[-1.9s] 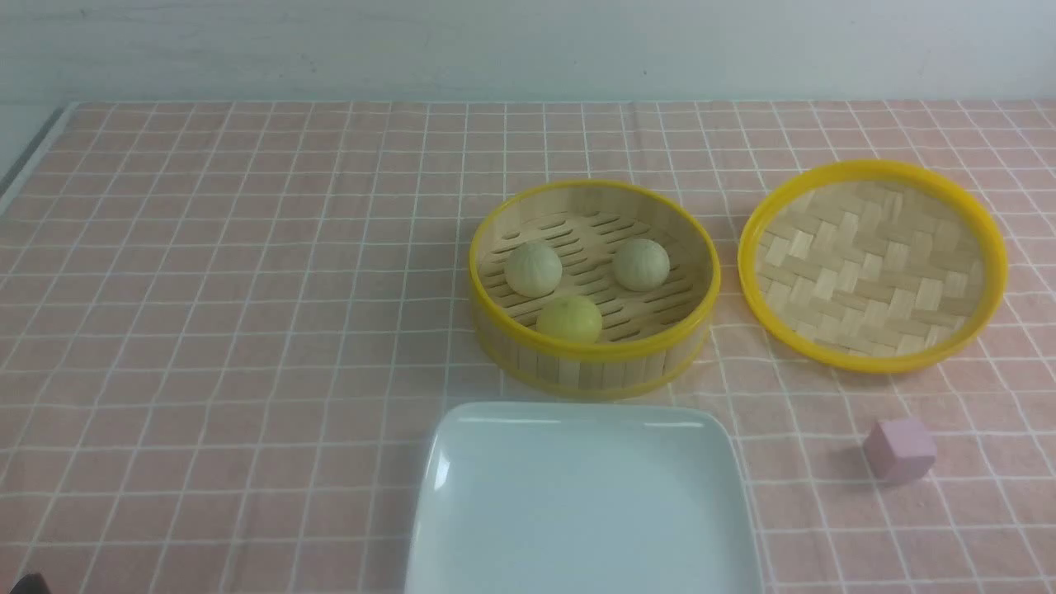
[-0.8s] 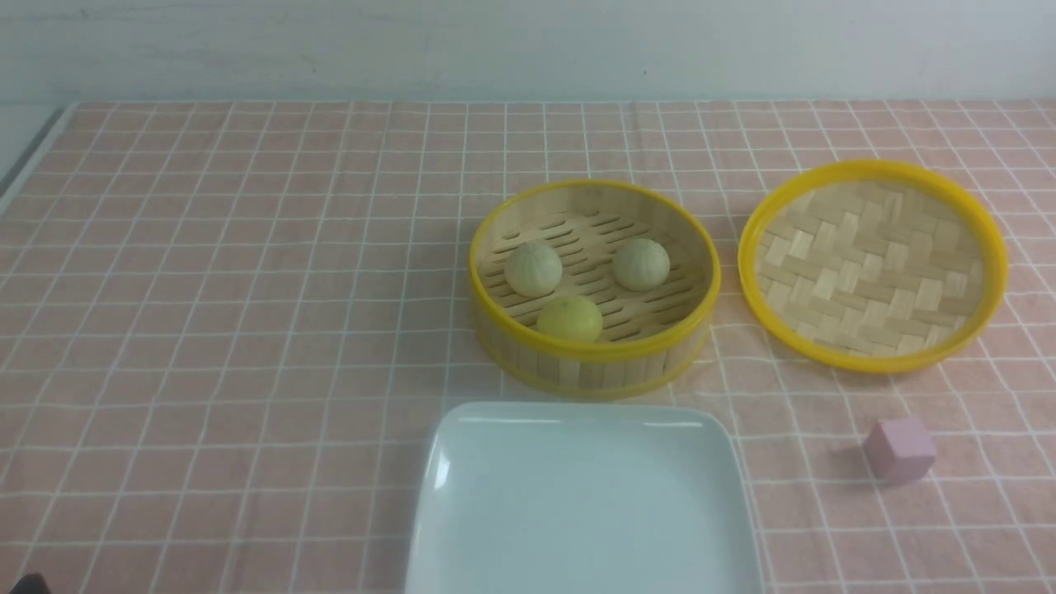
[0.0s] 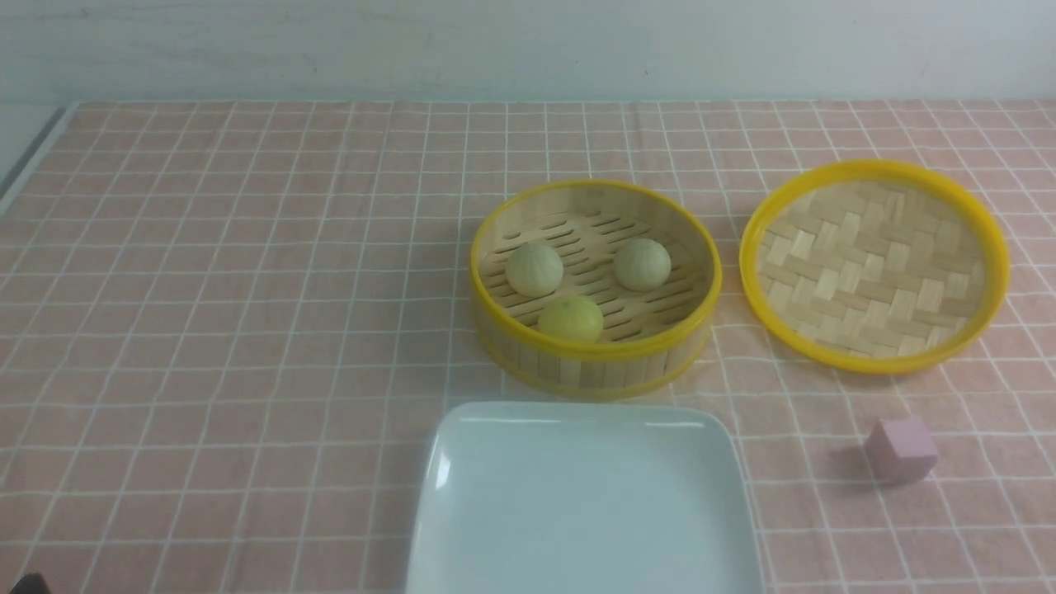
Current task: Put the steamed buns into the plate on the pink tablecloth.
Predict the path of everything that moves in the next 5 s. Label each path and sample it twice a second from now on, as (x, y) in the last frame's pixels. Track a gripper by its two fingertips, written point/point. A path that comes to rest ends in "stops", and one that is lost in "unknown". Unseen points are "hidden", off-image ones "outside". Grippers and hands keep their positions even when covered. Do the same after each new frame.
white steamed bun: (640, 264) (640, 264) (640, 264) hidden (662, 241) (671, 363) (671, 467) (653, 502) (647, 509) (640, 516) (640, 516)
robot's left gripper: outside outside outside/(51, 592) outside/(51, 592) outside/(49, 592) outside/(43, 592) outside/(42, 592) outside/(42, 592) (129, 583)/(147, 564) outside outside
robot's right gripper: outside (922, 498)/(924, 498) (667, 280)/(701, 271) (621, 264)/(652, 249) (653, 263)/(657, 262) (680, 395)/(683, 393) (675, 470)/(680, 467) (662, 450)/(710, 432) outside outside outside

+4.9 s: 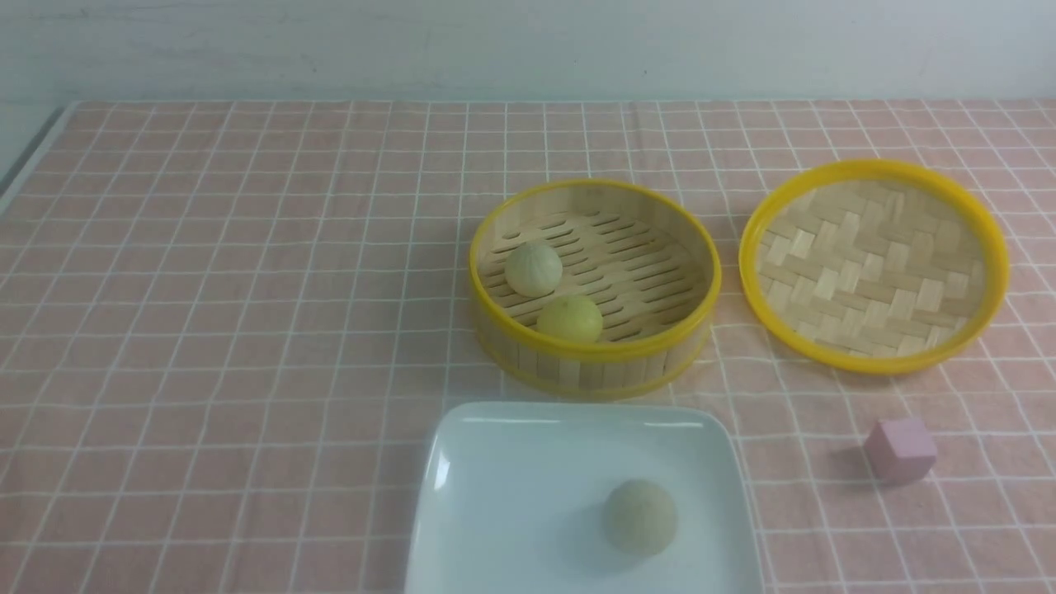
yellow steamed bun: (569, 322) (569, 322) (569, 322) (569, 322) (568, 322) (544, 266) (504, 187) (514, 344) (525, 471) stops
robot's left gripper: outside outside (415, 388)/(415, 388) (558, 324)/(559, 324) (555, 274)/(600, 282) (559, 274)/(561, 274) (507, 220)/(510, 221) (525, 442)/(537, 442) (537, 308)/(591, 297) (520, 241)/(566, 240) (519, 264)/(550, 267)

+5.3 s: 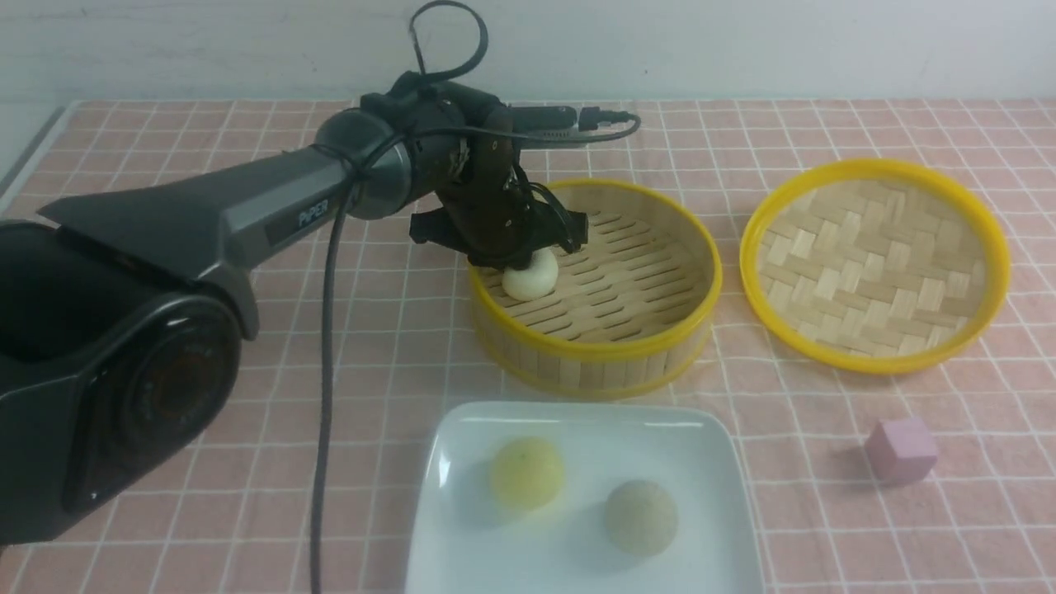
white steamed bun: (530, 272) (526, 316) (523, 360) (571, 546) (574, 558) (513, 562) (464, 567) (466, 571) stops
robot's left gripper: (526, 271)/(529, 271) (488, 131)/(491, 131) (531, 320)/(535, 321) (580, 536)/(586, 538) (558, 522)/(608, 539) (558, 457)/(614, 475) (570, 458)/(589, 464) (571, 458)/(586, 463) (563, 462)/(579, 467) (569, 421)/(584, 427) (374, 290)/(382, 293)

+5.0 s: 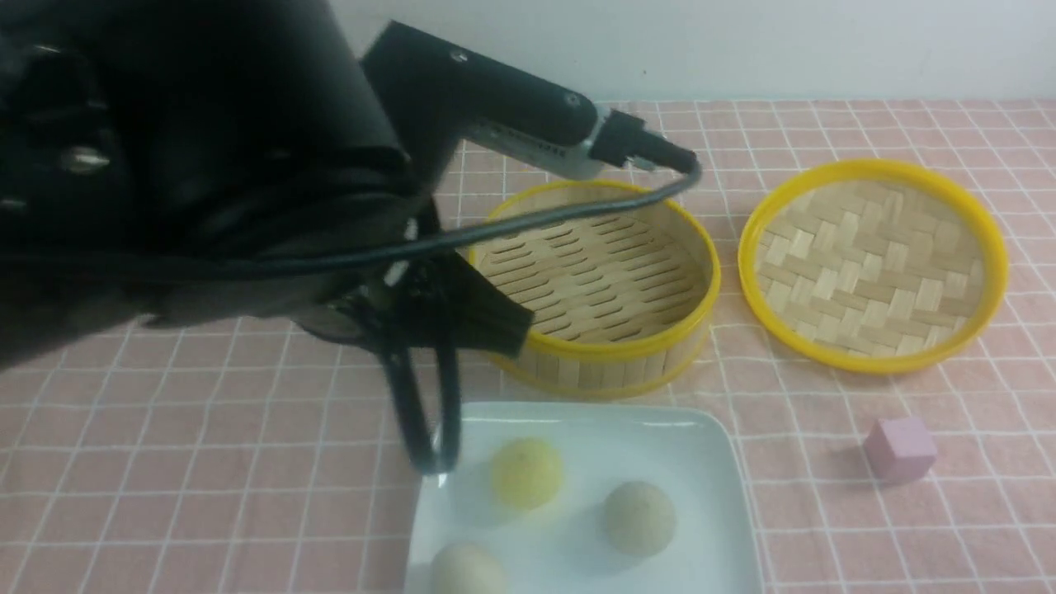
robot's left gripper: (398, 304)/(407, 308) (140, 240)/(145, 241) outside/(3, 546) (236, 446)/(239, 448) (246, 446)/(250, 450) (13, 533)/(20, 533) outside outside outside stops

